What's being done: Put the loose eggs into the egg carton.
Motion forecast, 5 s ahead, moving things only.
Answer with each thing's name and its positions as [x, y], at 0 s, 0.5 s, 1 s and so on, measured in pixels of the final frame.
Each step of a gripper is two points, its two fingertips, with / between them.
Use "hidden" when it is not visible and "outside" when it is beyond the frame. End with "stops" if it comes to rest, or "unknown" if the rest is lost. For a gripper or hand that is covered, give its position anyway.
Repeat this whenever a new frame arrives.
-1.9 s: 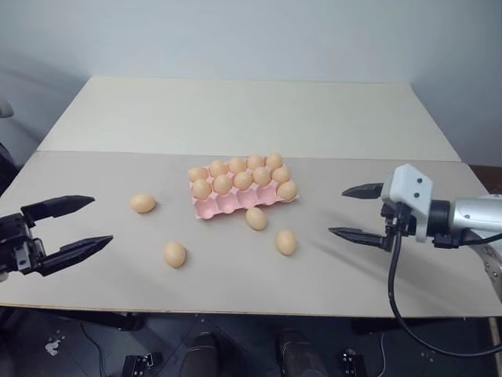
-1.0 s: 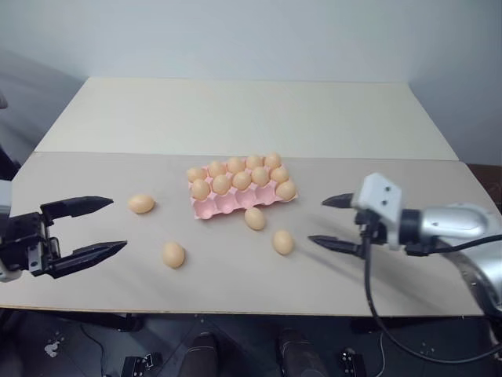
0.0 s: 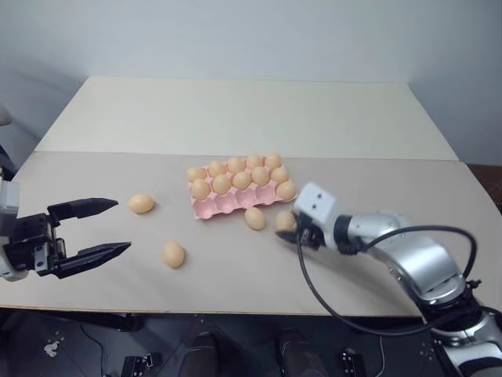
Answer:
brown egg: [285, 223] [275, 208] [265, 192] [267, 192] [266, 192] [266, 192] [265, 192] hidden hidden hidden hidden
brown egg: [254, 218] [253, 218] [253, 218] [253, 218] [253, 218] [251, 218] [251, 226] [245, 206] [243, 197] stops
left gripper: [118, 203]/[132, 243] [116, 202]/[131, 243] [114, 202]/[130, 242] [116, 208]/[132, 247] [117, 208]/[133, 249] [114, 208]/[131, 248] [112, 208]/[129, 248] [111, 207]/[129, 248] [110, 207]/[127, 247] [118, 214]/[137, 250] [134, 225]/[155, 256]
right gripper: [290, 212]/[275, 232] [282, 193]/[265, 211] [275, 174]/[256, 189] [326, 192]/[312, 225] [299, 203]/[287, 237] [264, 209]/[249, 239] [252, 216]/[238, 236] [249, 195]/[233, 213] [240, 183]/[227, 201] [258, 183]/[244, 210] [291, 196]/[281, 229]

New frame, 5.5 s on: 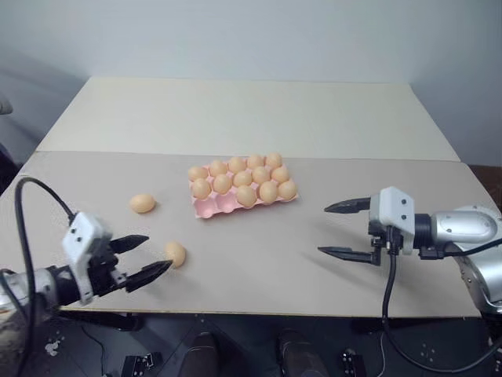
brown egg: [175, 254] [174, 252] [164, 241] [205, 201] [224, 193] [227, 200] stops
brown egg: [143, 203] [143, 203] [143, 203] hidden hidden hidden hidden [146, 202] [145, 203] [143, 203] [170, 191]
left gripper: [150, 237]/[173, 261] [161, 238]/[184, 250] [158, 232]/[180, 242] [201, 192]/[219, 205] [224, 181]/[239, 200] [204, 186]/[224, 212] [150, 205]/[174, 232] [106, 205]/[135, 233] [125, 182]/[151, 200] [141, 192]/[160, 204] [173, 181]/[189, 197]
right gripper: [324, 210]/[317, 248] [325, 204]/[316, 242] [326, 200]/[315, 236] [323, 198]/[309, 235] [323, 198]/[309, 235] [325, 198]/[311, 235] [324, 199]/[311, 236] [322, 198]/[312, 236] [321, 193]/[309, 232] [324, 193]/[310, 231] [327, 199]/[317, 239]

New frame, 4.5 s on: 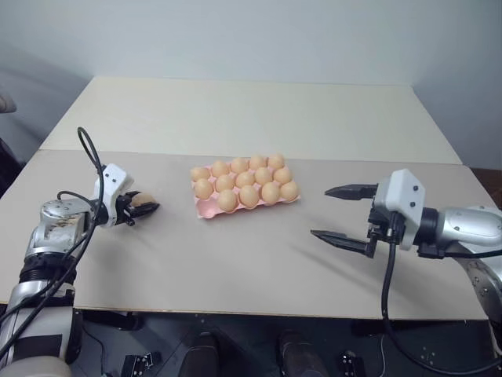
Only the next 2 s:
brown egg: [143, 203] [170, 191] [198, 198] [206, 205] [209, 205]
left gripper: [141, 192]/[160, 204] [173, 181]/[189, 197] [203, 186]/[215, 204] [208, 184]/[220, 210] [150, 194]/[167, 227]
right gripper: [324, 193]/[310, 231] [327, 199]/[317, 239] [332, 202]/[322, 244] stops

